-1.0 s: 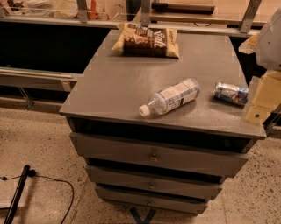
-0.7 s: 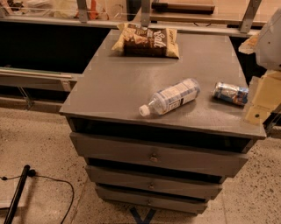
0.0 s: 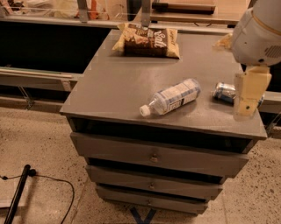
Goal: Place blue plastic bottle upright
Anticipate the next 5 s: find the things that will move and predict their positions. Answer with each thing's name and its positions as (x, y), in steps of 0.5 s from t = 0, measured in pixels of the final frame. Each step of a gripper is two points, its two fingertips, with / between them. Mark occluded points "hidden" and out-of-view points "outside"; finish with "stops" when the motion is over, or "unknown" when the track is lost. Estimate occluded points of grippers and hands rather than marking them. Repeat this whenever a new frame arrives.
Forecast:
clear plastic bottle with blue and white label: (172, 97) (172, 97) (172, 97) (172, 97) (172, 97) (172, 97) (172, 97) (172, 95) (171, 91) (166, 74) (159, 61)
robot gripper with yellow fingers: (242, 119)/(214, 48) (229, 113)/(194, 50) (216, 107)/(174, 53) (206, 112)/(164, 61) (196, 116)/(154, 70) (186, 119)/(147, 78) (177, 118)/(145, 84) (165, 113)/(151, 93) (165, 109)/(151, 88) (156, 88)/(143, 67) (148, 68)/(144, 46)

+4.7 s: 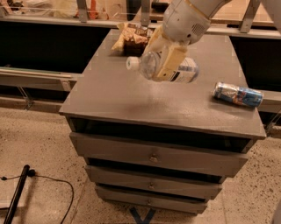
clear plastic bottle with blue and white label: (164, 68) (157, 58) (152, 54) (150, 53) (154, 47) (154, 54) (155, 59) (155, 61) (155, 64) (157, 64) (159, 63)
robot gripper with yellow fingers: (154, 80)/(143, 58) (145, 62)/(145, 40) (140, 56)/(146, 33) (138, 54)/(147, 32) (142, 47)/(153, 29) (142, 54)/(153, 36) (143, 58)/(154, 41) (144, 61)/(155, 44) (145, 64)/(156, 46) (147, 64)/(159, 46) (148, 68)/(165, 44)

